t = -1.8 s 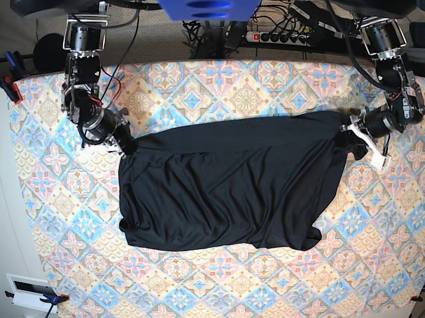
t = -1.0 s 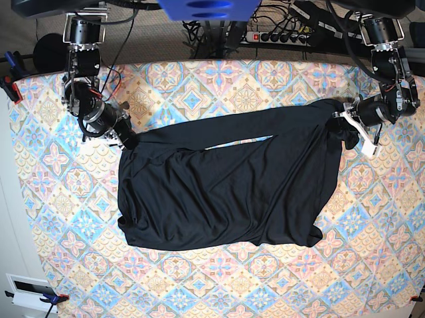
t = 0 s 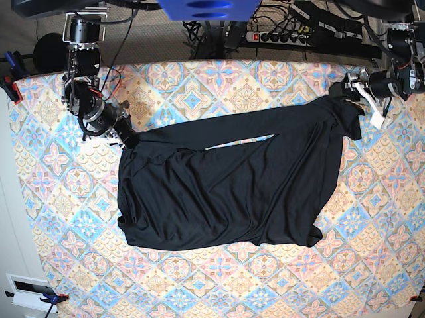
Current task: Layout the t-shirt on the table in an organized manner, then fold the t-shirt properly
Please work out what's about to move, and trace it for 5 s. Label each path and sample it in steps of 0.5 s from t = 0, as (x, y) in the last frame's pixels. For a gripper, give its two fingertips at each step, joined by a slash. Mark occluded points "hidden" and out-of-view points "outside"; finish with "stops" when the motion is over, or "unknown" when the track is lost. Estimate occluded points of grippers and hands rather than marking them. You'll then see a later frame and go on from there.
robot's left gripper: (348, 100)/(334, 99) (338, 99)/(329, 99) (335, 99)/(334, 99) (385, 106)/(376, 107) (363, 94)/(352, 100) (378, 101)/(372, 107) (365, 108)/(360, 115) (364, 115)/(360, 121) (364, 127)/(360, 133) (354, 124)/(350, 130) (348, 124)/(348, 124)

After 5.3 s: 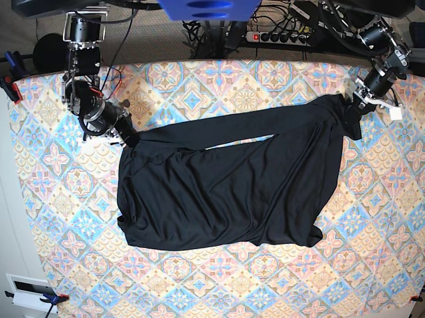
robot's left gripper: (349, 124)/(349, 124) (370, 126)/(370, 126) (369, 124)/(368, 124) (364, 91)/(359, 98) (358, 110)/(354, 118) (353, 119)/(348, 127) (350, 123)/(350, 123) (367, 140)/(367, 140) (367, 168)/(366, 168) (357, 178)/(357, 178) (352, 175)/(352, 175)
robot's right gripper: (126, 144)/(125, 144) (124, 140)/(124, 140) (119, 140)/(119, 140) (119, 140)/(119, 140) (119, 140)/(119, 140) (119, 140)/(119, 140) (119, 140)/(119, 140) (119, 139)/(119, 139) (118, 142)/(118, 141) (115, 146)/(115, 145) (117, 148)/(114, 144)

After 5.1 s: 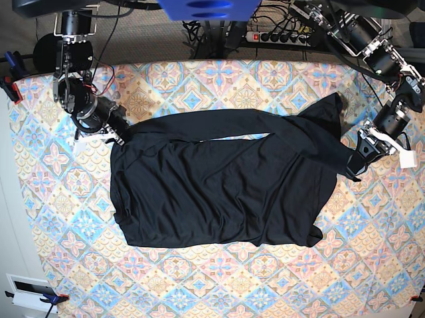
robot's left gripper: (352, 174)/(352, 174) (352, 172)/(352, 172) (352, 172)/(352, 172) (353, 172)/(352, 172) (353, 173)/(352, 173) (353, 173)/(352, 173) (353, 173)/(353, 173) (322, 176)/(322, 176) (330, 211)/(330, 211) stops
robot's right gripper: (117, 148)/(114, 142) (84, 137)/(80, 126) (116, 136)/(113, 122) (126, 137)/(123, 123) (141, 134)/(138, 121) (143, 134)/(143, 131) (133, 136)/(133, 136) (124, 140)/(124, 140) (111, 172)/(111, 171) (114, 154)/(113, 152) (128, 138)/(124, 128)

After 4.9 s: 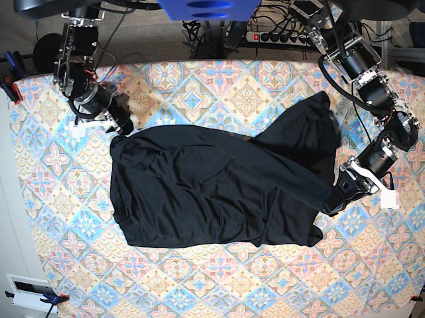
black t-shirt: (228, 183) (228, 183) (228, 183) (228, 183) (229, 184) (228, 182) (226, 178) (224, 175) (224, 176) (226, 181) (228, 185)
robot's left gripper: (331, 211)/(330, 211) (330, 211)/(330, 211) (331, 211)/(330, 211) (331, 211)/(330, 211) (331, 211)/(330, 211) (339, 206)/(338, 206) (341, 199)/(341, 199) (341, 197)/(340, 197) (336, 189)/(336, 189) (334, 180)/(334, 180) (349, 181)/(348, 181)
robot's right gripper: (122, 138)/(118, 128) (134, 140)/(130, 129) (148, 137)/(145, 132) (149, 140)/(149, 140) (147, 154)/(147, 154) (141, 138)/(141, 138) (134, 106)/(134, 106) (144, 80)/(144, 80) (148, 116)/(148, 116) (161, 192)/(161, 192) (155, 187)/(155, 187)

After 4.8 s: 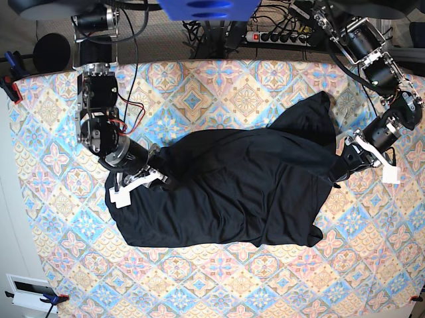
robot's left gripper: (335, 180)/(335, 180) (355, 180)/(354, 180) (355, 171)/(354, 171) (354, 161)/(353, 162) (358, 155)/(345, 157) (357, 152)/(345, 155) (357, 152)/(345, 155) (357, 152)/(344, 154) (356, 145)/(344, 147) (367, 161)/(347, 152) (334, 160)/(317, 141)
robot's right gripper: (166, 194)/(166, 194) (142, 171)/(142, 170) (139, 179)/(139, 179) (140, 184)/(137, 182) (137, 209)/(123, 200) (96, 192)/(98, 176) (102, 173)/(103, 158) (125, 182)/(123, 167) (128, 170)/(128, 167) stops

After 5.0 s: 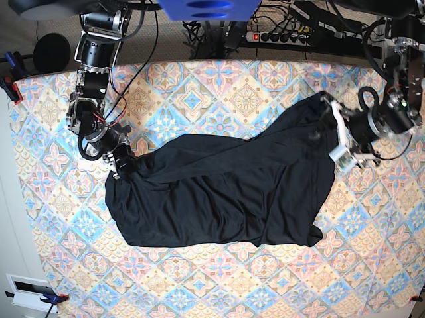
robot's left gripper: (334, 160)/(317, 141) (313, 125)/(305, 104) (320, 118)/(314, 97) (336, 122)/(327, 103) (341, 125)/(331, 109) (334, 134)/(322, 118) (337, 127)/(325, 111) (351, 133)/(338, 118) (350, 139)/(337, 124) (336, 134)/(334, 131) (320, 125)/(319, 123)

